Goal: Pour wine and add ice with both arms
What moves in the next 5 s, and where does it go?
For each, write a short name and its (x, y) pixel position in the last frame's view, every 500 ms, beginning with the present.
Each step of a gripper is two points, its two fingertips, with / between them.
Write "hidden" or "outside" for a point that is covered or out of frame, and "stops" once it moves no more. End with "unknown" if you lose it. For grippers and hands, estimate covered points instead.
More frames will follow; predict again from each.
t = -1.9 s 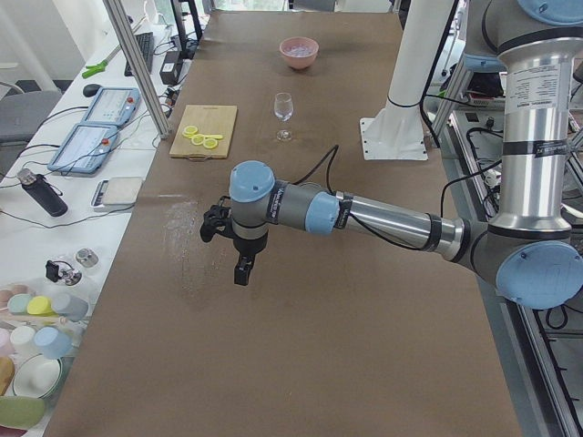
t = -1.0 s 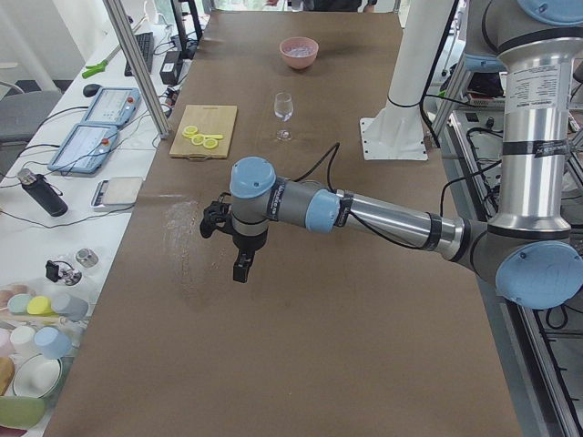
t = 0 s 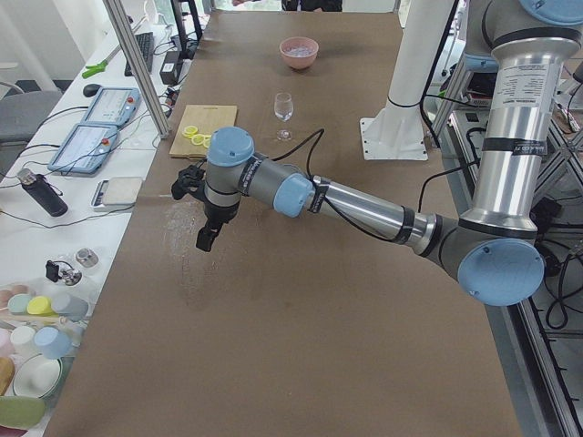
robot's left gripper: (207, 250)/(225, 224) (197, 230)/(218, 207) (215, 199)/(232, 177) (239, 184)/(252, 163) (249, 176)/(261, 158) (263, 181)/(273, 165) (270, 185)/(278, 167) (272, 180)/(279, 160) (271, 188)/(278, 168) (271, 193)/(277, 174) (270, 194)/(276, 175)

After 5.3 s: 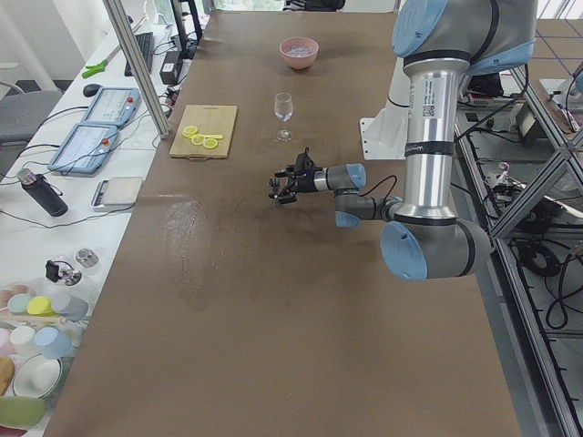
robot's left gripper: (269, 195)/(275, 177) (269, 201)/(274, 182) (268, 199)/(274, 181) (268, 199)/(274, 181) (268, 202)/(274, 184) (269, 203)/(275, 185) (269, 204)/(275, 187) (269, 199)/(271, 191) (269, 198)/(271, 191) (269, 196)/(270, 191) (269, 188)/(271, 184)

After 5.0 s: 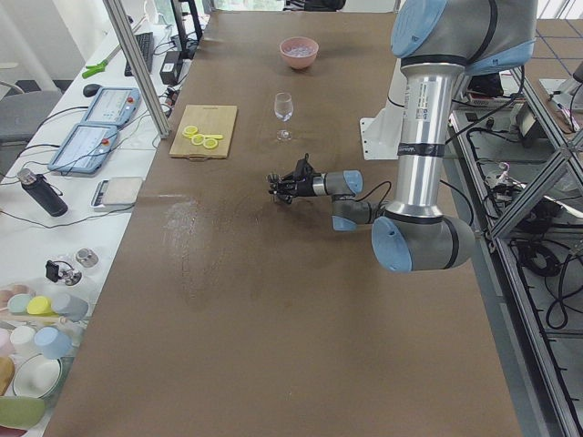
steel jigger measuring cup: (274, 188) (279, 171) (284, 155) (286, 145) (287, 141) (287, 137) (285, 128) (281, 118) (281, 113) (281, 110) (281, 108)
robot's left gripper: (269, 188)/(271, 184) (272, 169)/(274, 165) (279, 157)/(282, 154) (286, 147)/(289, 144) (291, 142)/(295, 140) (287, 138)/(291, 136) (278, 129)/(283, 127) (275, 120)/(280, 119) (278, 115)/(283, 114) stops

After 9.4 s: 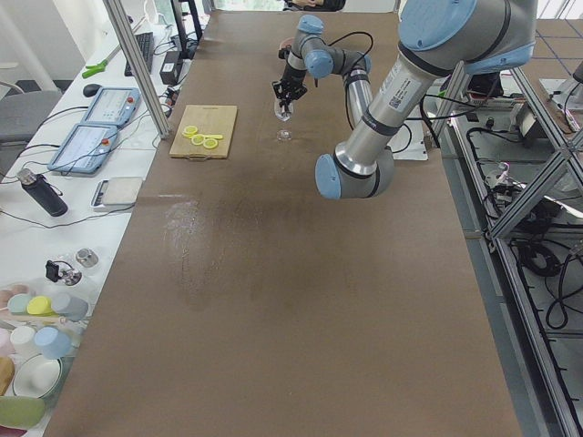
robot's left gripper: (281, 107)/(286, 108) (281, 106)/(286, 107) (281, 107)/(286, 108) (281, 107)/(286, 108) (280, 105)/(285, 106) (281, 102)/(286, 103) (282, 101)/(287, 102) (282, 100)/(286, 101) (281, 100)/(286, 102) (281, 93)/(286, 94) (274, 102)/(279, 103)

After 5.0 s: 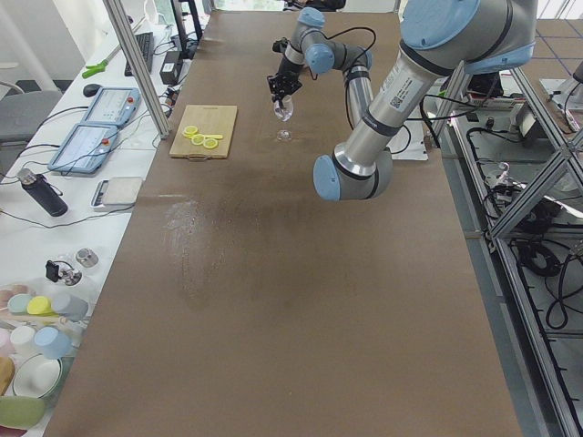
steel jigger measuring cup: (279, 96) (277, 115) (275, 134) (274, 150) (275, 155) (277, 160) (282, 163) (282, 167) (282, 172) (282, 177) (278, 183)
robot's left gripper: (274, 102)/(279, 102) (269, 119)/(274, 119) (271, 139)/(275, 138) (265, 157)/(270, 155) (257, 164)/(261, 161) (270, 163)/(273, 160) (276, 167)/(279, 164) (278, 166)/(280, 163) (278, 169)/(281, 165) (277, 180)/(279, 176) (269, 189)/(272, 185)

